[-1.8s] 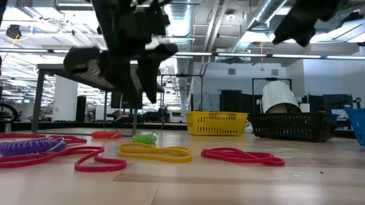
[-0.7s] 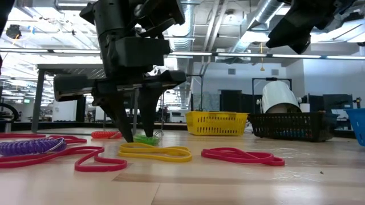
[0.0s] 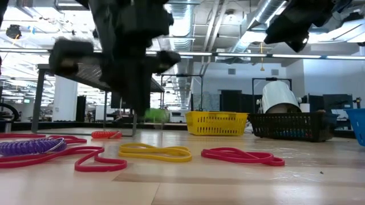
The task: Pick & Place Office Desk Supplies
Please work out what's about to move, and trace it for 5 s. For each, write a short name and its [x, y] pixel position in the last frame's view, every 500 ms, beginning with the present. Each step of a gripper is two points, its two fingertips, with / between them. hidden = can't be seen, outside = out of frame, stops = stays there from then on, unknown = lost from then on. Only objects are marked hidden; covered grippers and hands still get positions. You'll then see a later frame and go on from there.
green spiral wrist coil: [155, 115] hidden hidden hidden hidden hidden hidden hidden [340, 34] hidden hidden
robot's left gripper: [144, 114]/[144, 114] outside outside outside outside outside outside outside [156, 4]/outside [154, 8]/outside [153, 8]/outside
robot's right gripper: [267, 34]/[265, 42] outside outside outside outside outside outside outside/[259, 0] [363, 50]/[363, 50] outside outside

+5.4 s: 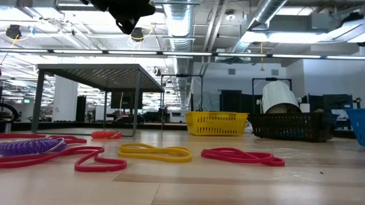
red rubber band: [242, 156] [242, 156] [242, 156] [242, 156] [242, 156] [242, 154] [250, 148] [250, 95] [259, 36] [278, 47] [291, 53]
robot's left gripper: [153, 10]/[148, 1] [153, 10]/[148, 1] [158, 18]/[155, 11] [147, 52]/[145, 47] [148, 54]/[146, 50] [147, 55]/[145, 50] [147, 55]/[145, 50] [147, 55]/[145, 50] [162, 21]/[160, 13] outside [198, 10]/[198, 1]
robot's right gripper: outside outside [282, 40]/[279, 51] [259, 96]/[257, 103] [248, 119]/[244, 122] [248, 161]/[245, 157] [253, 153]/[253, 153] [248, 83]/[248, 83] [267, 34]/[267, 34] [283, 36]/[283, 36] [301, 35]/[301, 35]

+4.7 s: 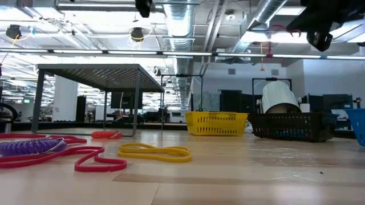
red rubber band: [279, 41] [299, 61] [299, 84] [295, 101] [291, 108] [289, 109] [289, 110] [289, 114] [289, 120] [288, 126] [290, 130]
robot's left gripper: outside [199, 5]/outside outside [176, 16]/[174, 8] [176, 24]/[174, 17] [172, 31]/[170, 24] [164, 13]/[159, 2] [161, 12]/[155, 1] [159, 15]/[154, 4] [159, 15]/[154, 5] [150, 1]/outside
robot's right gripper: [287, 30]/[287, 30] [309, 50]/[309, 50] [306, 71]/[306, 71] [299, 93]/[299, 93] [294, 103]/[294, 103] [293, 102]/[294, 105] [295, 103]/[298, 108] [293, 102]/[296, 107] [278, 92]/[280, 99] [270, 106]/[273, 112] [251, 51]/[250, 62]

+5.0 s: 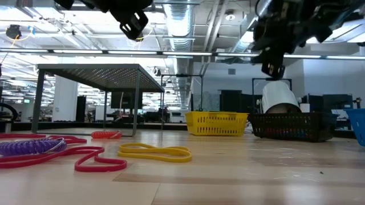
yellow rubber band: [155, 152] [155, 152] [155, 152] [155, 152] [157, 146] [162, 130] [166, 114] [176, 74] [192, 54] [193, 48] [195, 47]
robot's left gripper: [150, 1]/outside [144, 0]/outside [140, 90]/[129, 86] [144, 125]/[133, 125] [144, 146]/[132, 149] [144, 148]/[143, 148] [162, 83]/[162, 83] [182, 19]/[182, 19] [191, 11]/[191, 11] [194, 8]/[194, 8] [194, 8]/[194, 8]
robot's right gripper: [251, 51]/[250, 62] [262, 18]/[257, 30] [253, 15]/[249, 26] [244, 25]/[241, 35] [240, 37]/[237, 46] [240, 37]/[237, 46] [240, 36]/[237, 45] [236, 13]/[233, 24] [223, 6]/[218, 26] [202, 15]/[200, 31] [195, 20]/[194, 34]

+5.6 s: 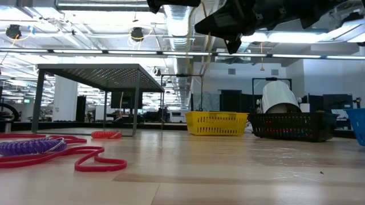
yellow rubber band: [198, 46] [203, 48] [212, 44] [238, 55] [259, 73] [281, 92] [295, 108] [295, 120] [295, 124] stops
robot's left gripper: [197, 2]/[197, 2] [197, 5]/outside outside outside [143, 3]/outside [135, 15]/[130, 4] [132, 15]/[127, 4] [130, 17]/[125, 6] [110, 28]/[98, 14] [69, 111]/[44, 111] [87, 123]/[63, 129]
robot's right gripper: [195, 29]/[195, 29] [198, 24]/[198, 24] [206, 10]/[206, 10] [244, 35]/[244, 35] [279, 61]/[279, 61] [286, 81]/[286, 81] [293, 104]/[293, 104] [288, 112]/[290, 113] [260, 75]/[261, 81] [248, 55]/[247, 62] [249, 65]/[249, 72]

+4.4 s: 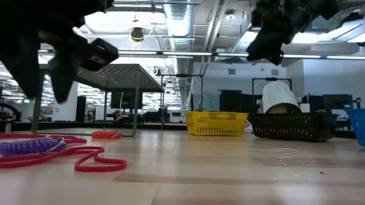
purple spiral wrist coil: [32, 147] [33, 147] [34, 146] [33, 147] [52, 137] [113, 84] [169, 35] [181, 29] [182, 28] [184, 26] [185, 23]
red rubber band: [60, 159] [60, 159] [60, 159] [60, 159] [75, 158] [72, 159] [60, 160] stops
robot's left gripper: [64, 99]/[40, 95] [83, 127]/[59, 133] [77, 123]/[50, 128] [77, 142]/[50, 149] [68, 142]/[65, 143] [120, 37]/[120, 37] [162, 29]/[162, 29] [172, 20]/[172, 20] [172, 20]/[172, 20] [174, 18]/[174, 18] [178, 10]/[178, 10]
robot's right gripper: [247, 53]/[247, 60] [249, 64]/[249, 71] [249, 65]/[248, 72] [252, 59]/[250, 67] [253, 59]/[252, 66] [241, 43]/[239, 52] outside/[215, 5] [200, 15]/[200, 32] [192, 18]/[192, 35] [191, 11]/[190, 28] [187, 13]/[186, 30]

